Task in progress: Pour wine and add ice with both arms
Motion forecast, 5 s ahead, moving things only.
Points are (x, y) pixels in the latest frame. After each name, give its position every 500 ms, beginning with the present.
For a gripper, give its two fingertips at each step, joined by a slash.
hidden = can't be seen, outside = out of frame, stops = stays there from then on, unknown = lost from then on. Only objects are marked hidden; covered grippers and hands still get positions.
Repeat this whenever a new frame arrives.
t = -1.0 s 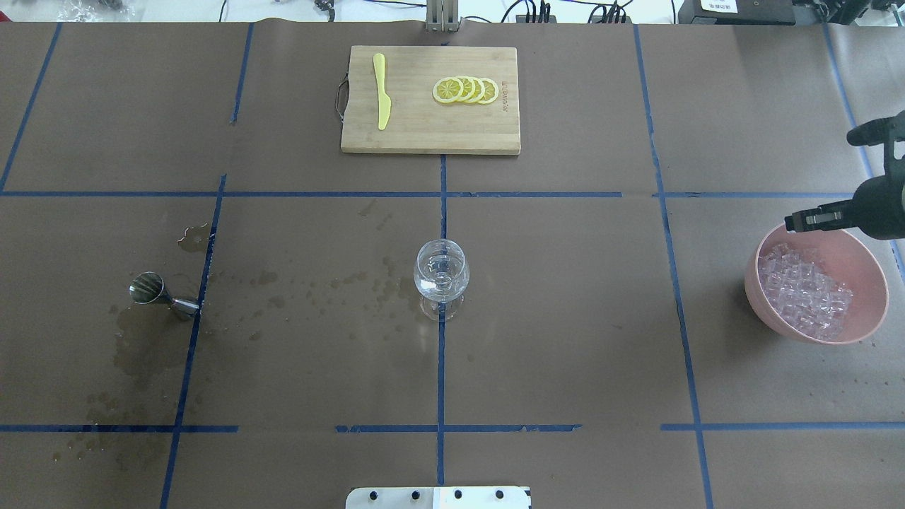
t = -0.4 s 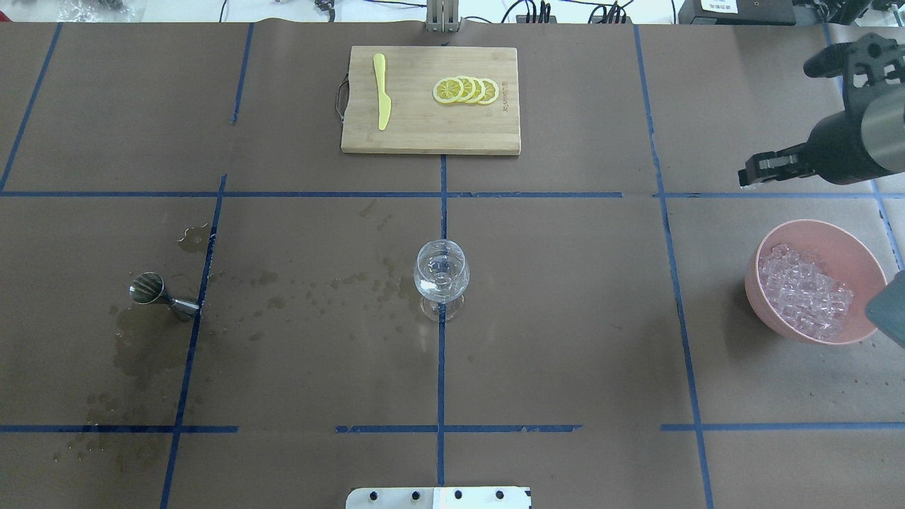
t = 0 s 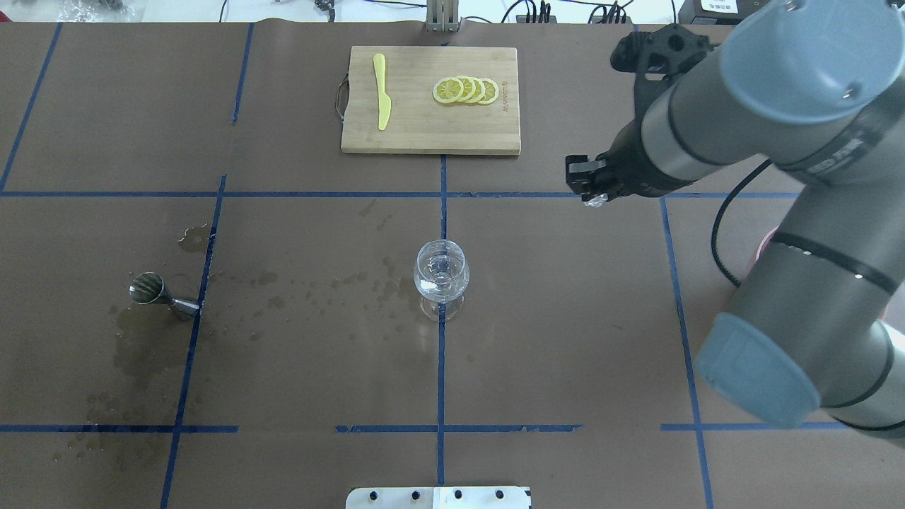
clear ice cube: (595, 201) hidden hidden hidden hidden (441, 275) stops
robot's right gripper: (595, 191)/(612, 191) (479, 228)/(496, 228) (433, 247)/(449, 248) (434, 261)/(450, 262) (419, 265)/(460, 268) (453, 227)/(524, 227) (610, 167)/(678, 152) (835, 167)/(895, 144) outside outside outside

